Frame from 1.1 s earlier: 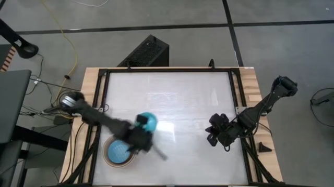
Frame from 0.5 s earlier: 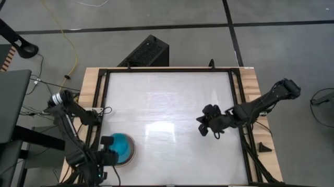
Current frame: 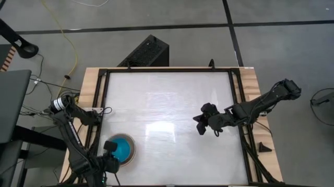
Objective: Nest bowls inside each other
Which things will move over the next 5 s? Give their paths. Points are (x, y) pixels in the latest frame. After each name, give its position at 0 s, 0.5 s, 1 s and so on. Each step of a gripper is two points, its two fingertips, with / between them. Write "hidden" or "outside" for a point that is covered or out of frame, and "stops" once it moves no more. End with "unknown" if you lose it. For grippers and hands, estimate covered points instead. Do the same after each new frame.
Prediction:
robot's left gripper: (116, 161)/(116, 161) (116, 158)/(114, 162) (130, 150)/(129, 156) (159, 122)/(158, 128) (139, 99)/(140, 103) (136, 103)/(137, 107) (135, 106)/(136, 110) (134, 110)/(135, 113) stops
robot's right gripper: (194, 119)/(194, 118) (194, 120)/(194, 119) (193, 120)/(194, 119) (196, 119)/(196, 118) (204, 112)/(203, 111) (202, 109)/(202, 109) (203, 104)/(203, 103) (203, 106)/(203, 105) (203, 109)/(204, 108) stops

